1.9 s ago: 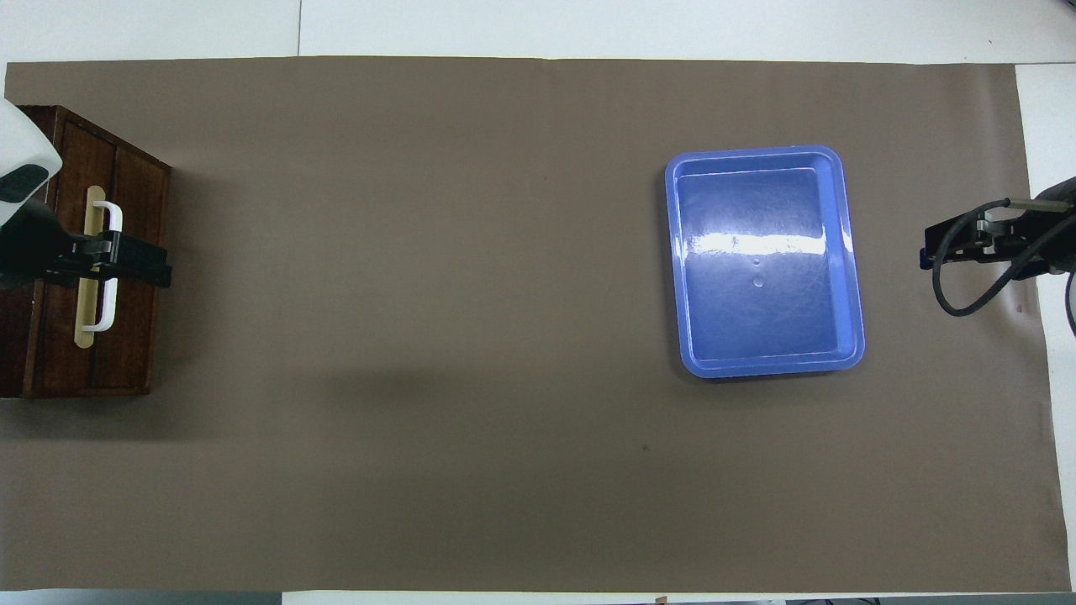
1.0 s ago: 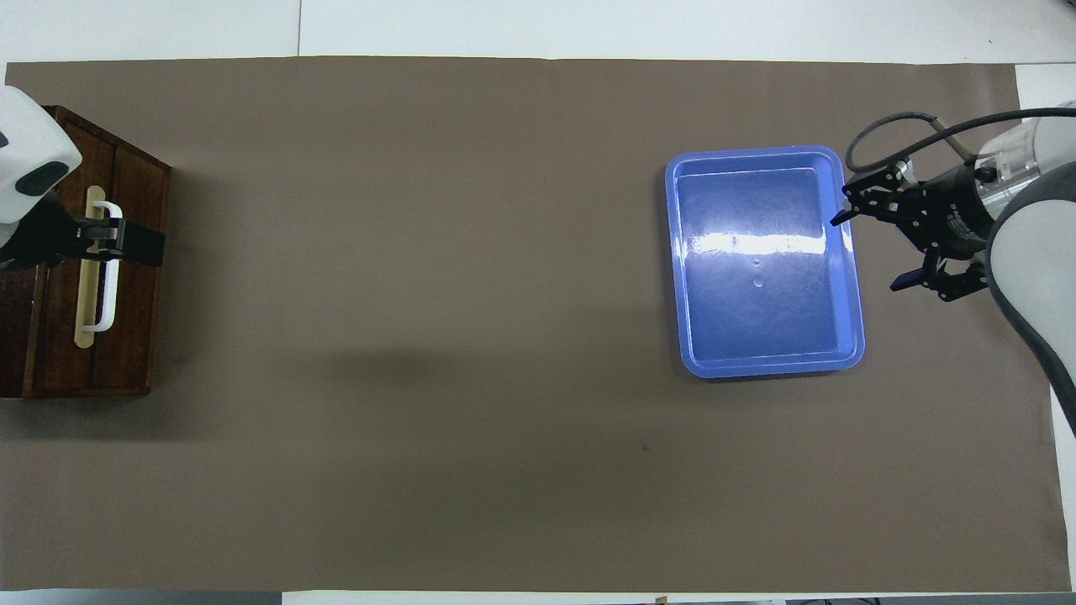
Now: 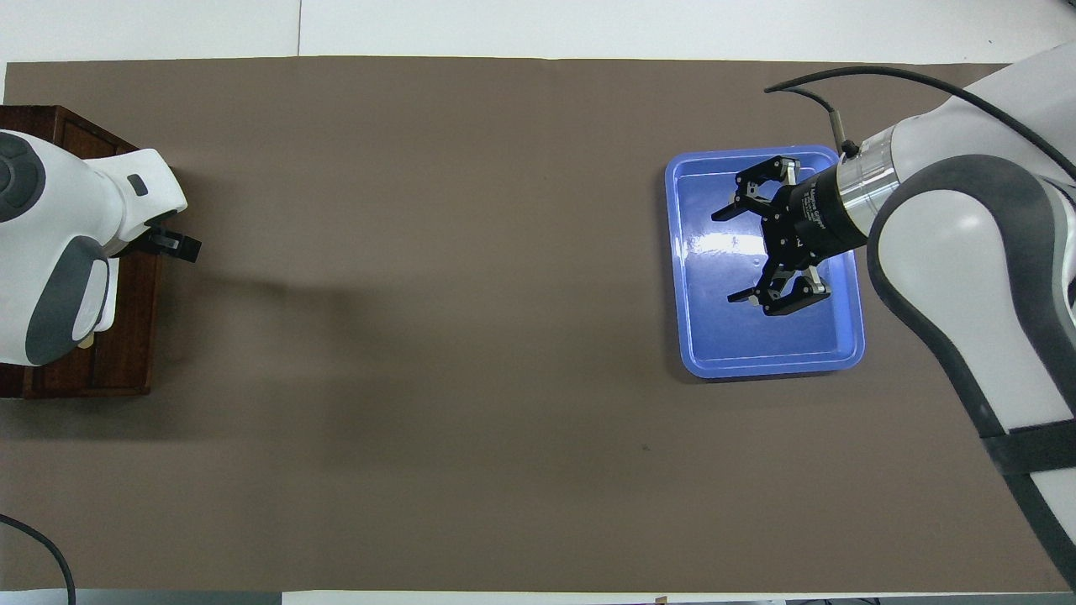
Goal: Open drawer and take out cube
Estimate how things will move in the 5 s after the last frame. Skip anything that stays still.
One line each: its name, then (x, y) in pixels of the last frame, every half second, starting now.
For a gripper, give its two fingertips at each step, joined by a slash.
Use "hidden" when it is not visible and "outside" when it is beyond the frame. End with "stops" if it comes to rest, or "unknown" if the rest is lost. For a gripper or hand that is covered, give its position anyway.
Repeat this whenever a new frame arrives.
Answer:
wooden drawer with white handle: (77, 262) (78, 262) (93, 262) (107, 261) (121, 261) (134, 263) (145, 264) stops
yellow cube: hidden hidden hidden hidden (131, 257) hidden (163, 266) stops
robot's left gripper: (181, 245)/(106, 223) (180, 258)/(108, 235) (227, 254)/(156, 236) (298, 252)/(229, 241) (331, 261)/(264, 251) (316, 248)/(244, 240) (258, 201)/(178, 219) (141, 175)/(94, 238) (135, 220)/(109, 286) (146, 221)/(125, 288) (150, 227)/(134, 293)
robot's right gripper: (734, 294)/(719, 220) (686, 280)/(671, 207) (662, 274)/(648, 201) (634, 271)/(619, 197) (629, 280)/(613, 208) (617, 299)/(598, 227) (618, 300)/(599, 229) (647, 297)/(629, 225) (654, 292)/(640, 220) (649, 285)/(637, 213) (646, 285)/(635, 212)

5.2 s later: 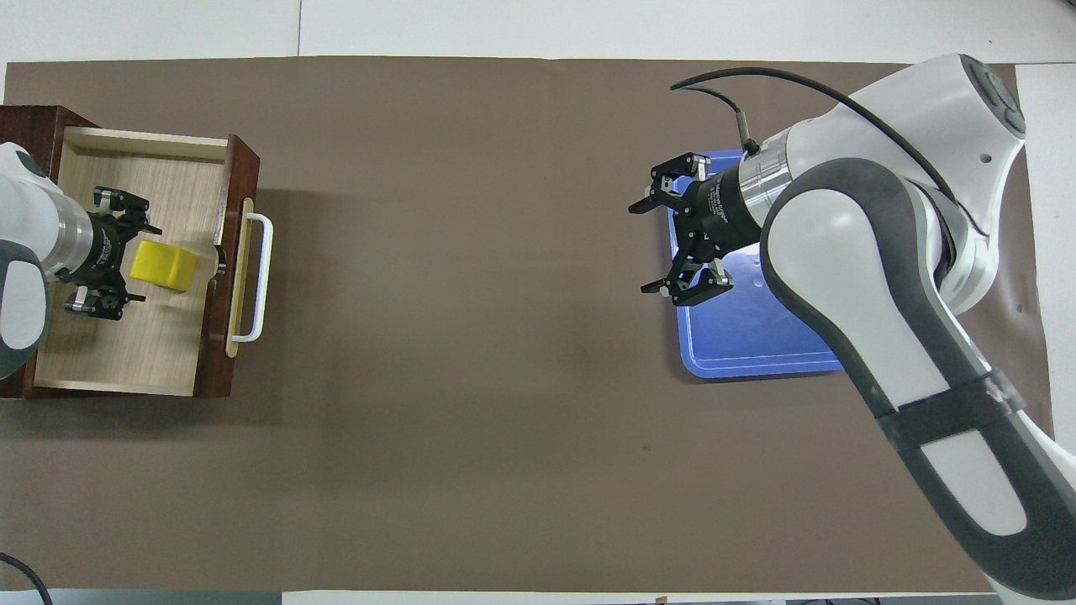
yellow cube: (163, 266) (152, 256) (203, 231) (325, 247) (398, 261) (414, 261) (430, 264) (430, 264) (430, 265) (435, 271) (435, 272)
robot's left gripper: (152, 229)/(137, 291) (139, 228)/(129, 268) (181, 205)/(175, 250) (318, 227)/(326, 271) (387, 244)/(394, 287) (399, 244)/(409, 286) (407, 245)/(417, 287) (407, 247)/(417, 288) (408, 248)/(417, 289) stops
robot's right gripper: (646, 285)/(635, 212) (646, 285)/(635, 212) (647, 285)/(634, 212) (625, 289)/(610, 216) (566, 265)/(551, 193) (531, 285)/(513, 213) (510, 303)/(489, 234) (485, 290)/(468, 219) (470, 302)/(452, 232) (465, 296)/(450, 227) (456, 285)/(444, 216)

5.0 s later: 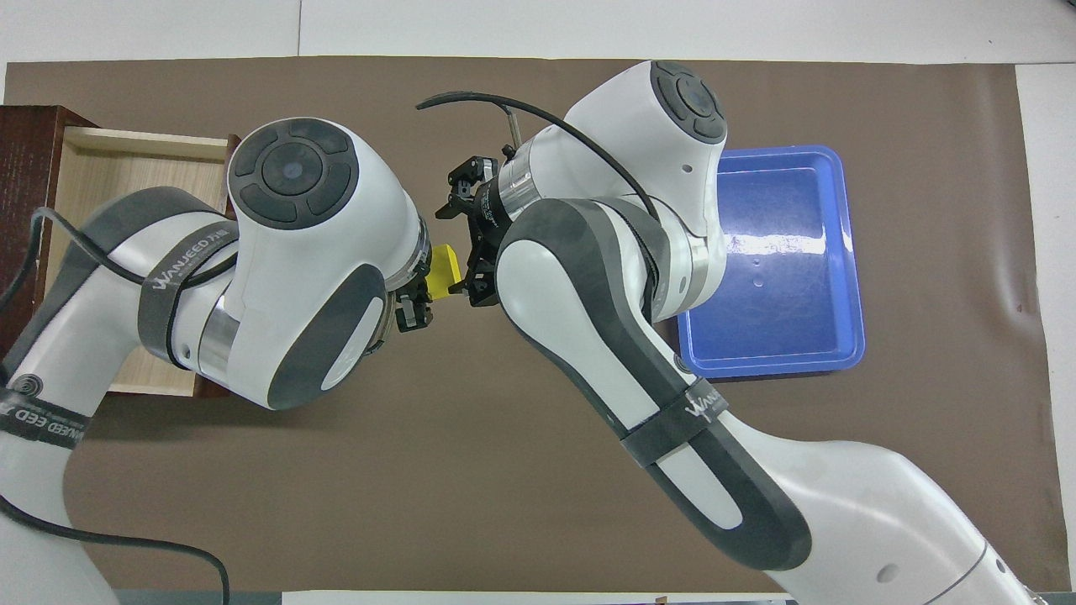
wooden drawer with white handle: (145, 264) (145, 264) (145, 264) (145, 264) (145, 264) (144, 264) (122, 264) (84, 264) stops
yellow cube: (435, 272) (432, 269) (430, 266) (430, 264) (479, 225) (711, 180) (756, 239) (762, 269) stops
robot's left gripper: (413, 254)/(422, 295) (411, 251)/(420, 292) (409, 248)/(418, 289) (390, 231)/(401, 302) (291, 222)/(290, 290) (242, 218)/(234, 285) (208, 212)/(199, 280) (101, 212)/(86, 280) (88, 216)/(72, 284) (102, 223)/(55, 289) (146, 289)/(61, 321)
robot's right gripper: (456, 285)/(444, 216) (449, 284)/(439, 229) (445, 282)/(437, 240) (446, 280)/(438, 238) (553, 217)/(546, 175) (750, 207)/(745, 168) (772, 260)/(768, 225) (774, 282)/(770, 248) (783, 297)/(773, 239) (845, 286)/(826, 219) (977, 294)/(922, 228)

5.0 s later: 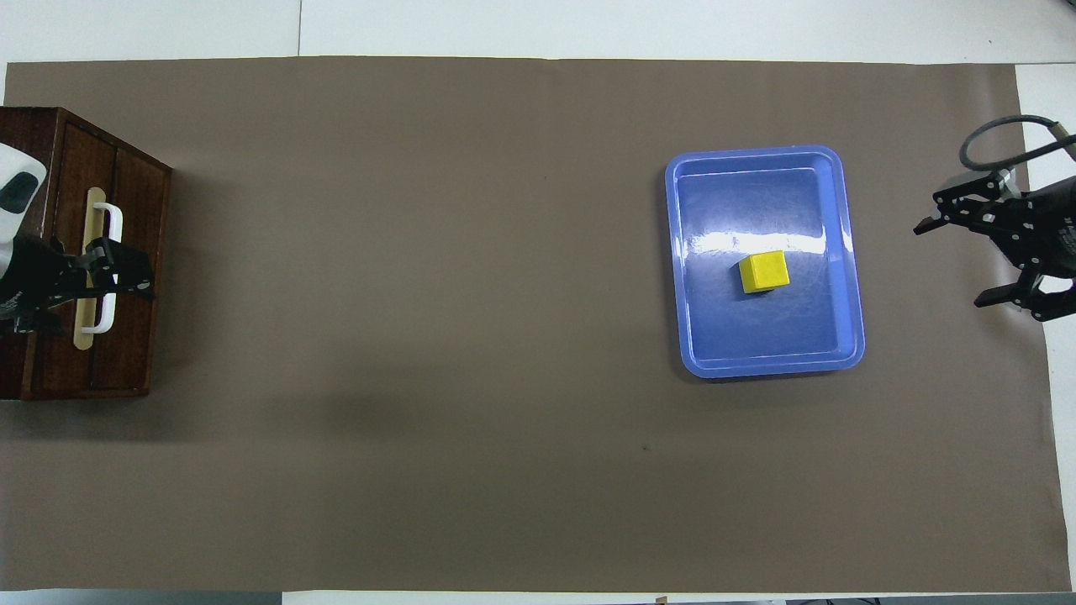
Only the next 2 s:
robot's left gripper: (144, 286)/(59, 320) (163, 297)/(76, 314) (178, 300)/(91, 307) (167, 291)/(80, 295) (153, 294)/(63, 296)
robot's right gripper: (970, 294)/(917, 227) (1009, 296)/(924, 268) (1003, 288)/(912, 275) stops

